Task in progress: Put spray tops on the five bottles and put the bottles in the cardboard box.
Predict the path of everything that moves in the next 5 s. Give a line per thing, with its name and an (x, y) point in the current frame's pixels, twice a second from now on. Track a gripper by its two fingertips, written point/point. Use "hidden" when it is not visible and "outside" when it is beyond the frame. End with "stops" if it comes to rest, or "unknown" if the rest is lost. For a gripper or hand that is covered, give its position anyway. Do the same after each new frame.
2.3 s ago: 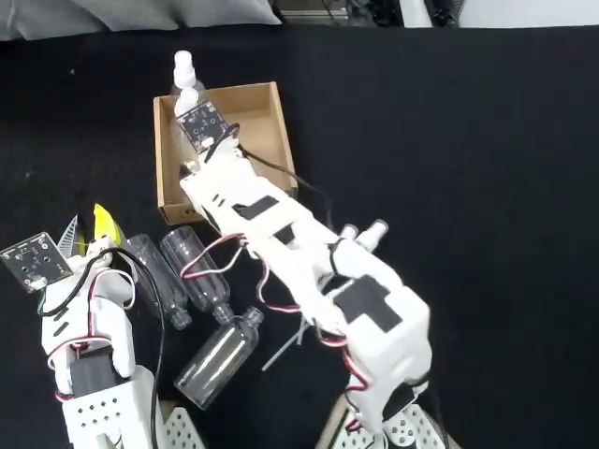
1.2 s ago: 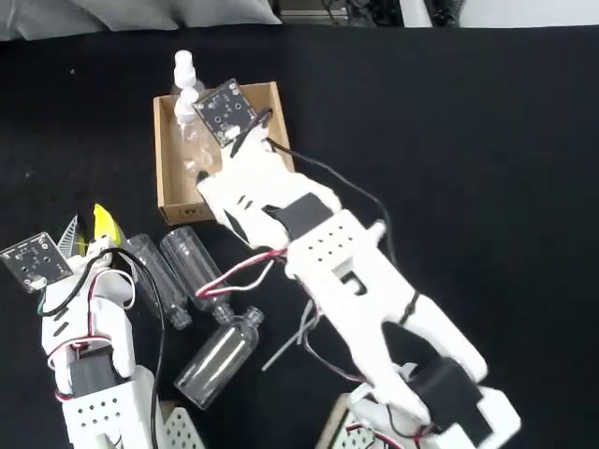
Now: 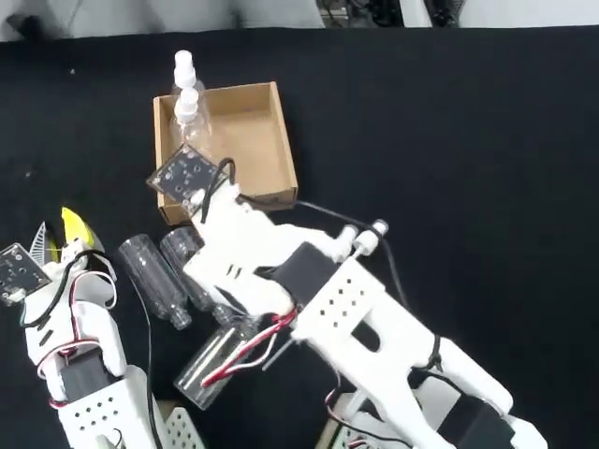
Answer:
clear plastic bottle: (196, 272) (196, 272) (196, 272) (196, 272) (196, 272) (196, 272) (194, 273) (184, 280) (177, 284) (182, 283) (185, 282)
clear plastic bottle: (154, 280) (154, 280) (154, 280) (154, 280) (154, 280) (154, 280) (153, 281) (143, 286) (138, 289) (141, 286) (143, 285)
right gripper: (203, 264)/(234, 236) (192, 292)/(219, 259) (189, 294)/(215, 261) (186, 296)/(211, 262) (183, 297)/(207, 263) (181, 296)/(204, 261) (179, 296)/(203, 261) (170, 299)/(198, 265) (168, 300)/(196, 269) (174, 299)/(201, 267) (179, 300)/(204, 265)

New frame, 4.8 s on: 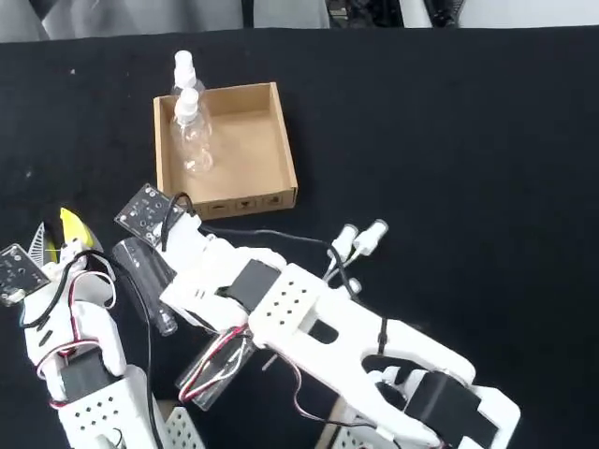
clear plastic bottle: (185, 282) (185, 282) (185, 282) (176, 285) (184, 282) (196, 280) (207, 280) (229, 292) (285, 278) (361, 264) (403, 266)
left gripper: (43, 222)/(62, 208) (30, 224)/(48, 210) stops
right gripper: (180, 298)/(205, 265) (178, 303)/(203, 267) (172, 300)/(199, 265) (168, 303)/(194, 269) (174, 301)/(201, 269) (186, 299)/(213, 267) (196, 296)/(223, 267) (217, 308)/(245, 280) (269, 289)/(302, 268) (346, 256)/(378, 271) (394, 250)/(416, 279)

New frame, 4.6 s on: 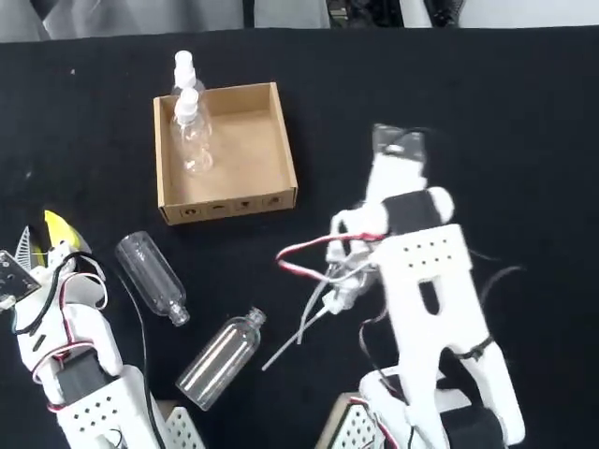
clear plastic bottle: (376, 262) (409, 267) (443, 271) (457, 277) (457, 284) (447, 291) (441, 296) stops
right gripper: (362, 249)/(393, 273) (402, 251)/(422, 281) (442, 253)/(452, 289) (460, 258)/(463, 296) (461, 264)/(462, 304) (452, 272)/(454, 311) (445, 275)/(452, 315) (440, 272)/(457, 316) (435, 269)/(463, 316) (429, 276)/(473, 306) (425, 283)/(479, 296)

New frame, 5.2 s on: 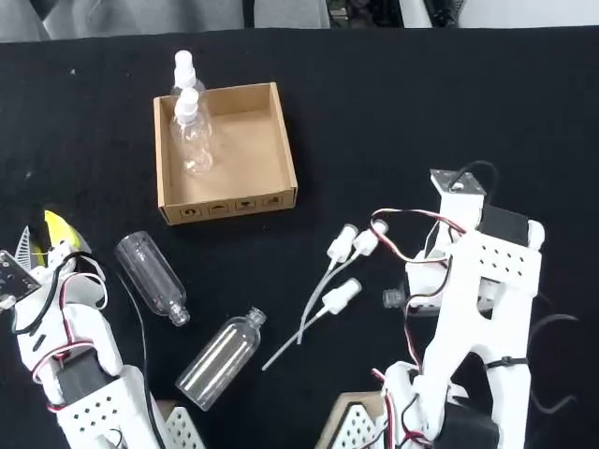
right gripper: (425, 287)/(480, 292) (427, 297)/(478, 282) (434, 305)/(476, 273) (441, 311)/(470, 268) (445, 318)/(457, 268) (440, 321)/(446, 270) (439, 321)/(444, 277) (437, 322)/(443, 283) (433, 321)/(448, 285) stops

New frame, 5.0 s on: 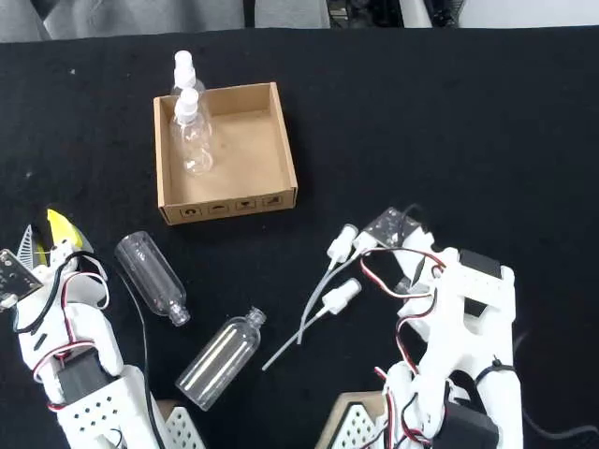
clear plastic bottle: (441, 305) (440, 306) (446, 310) (450, 301) (455, 293) (453, 281) (431, 255) (437, 239) (439, 235) (450, 240) (467, 244)
left gripper: (30, 224)/(48, 210) (30, 224)/(48, 210) (30, 224)/(48, 210) (30, 224)/(48, 210) (30, 224)/(48, 210) (30, 224)/(48, 210) (30, 224)/(48, 210) (30, 224)/(48, 210) (29, 224)/(47, 210) (36, 222)/(56, 206) (80, 210)/(114, 199)
right gripper: (432, 323)/(448, 286) (434, 325)/(445, 286) (439, 328)/(451, 291) (441, 317)/(460, 286) (442, 306)/(469, 280) (437, 291)/(471, 271) (413, 261)/(450, 249) (418, 241)/(457, 237) (420, 235)/(459, 237) (431, 237)/(469, 245) (448, 238)/(485, 252)

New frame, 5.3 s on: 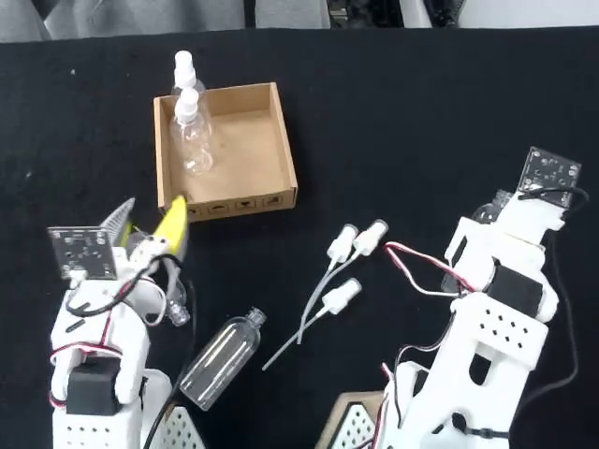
clear plastic bottle: (475, 245) (478, 246) (480, 247) (485, 250) (495, 256) stops
left gripper: (134, 197)/(183, 195) (203, 225)/(248, 238) (244, 239)/(285, 259) (292, 262)/(323, 285) (323, 276)/(344, 300) (336, 277)/(356, 301) (341, 277)/(360, 300) (344, 279)/(361, 303) (345, 283)/(361, 307) (345, 285)/(356, 303) (343, 285)/(352, 300)
right gripper: (457, 238)/(492, 254) (460, 238)/(495, 256) (462, 239)/(497, 257) (467, 240)/(501, 261) (478, 245)/(510, 269) stops

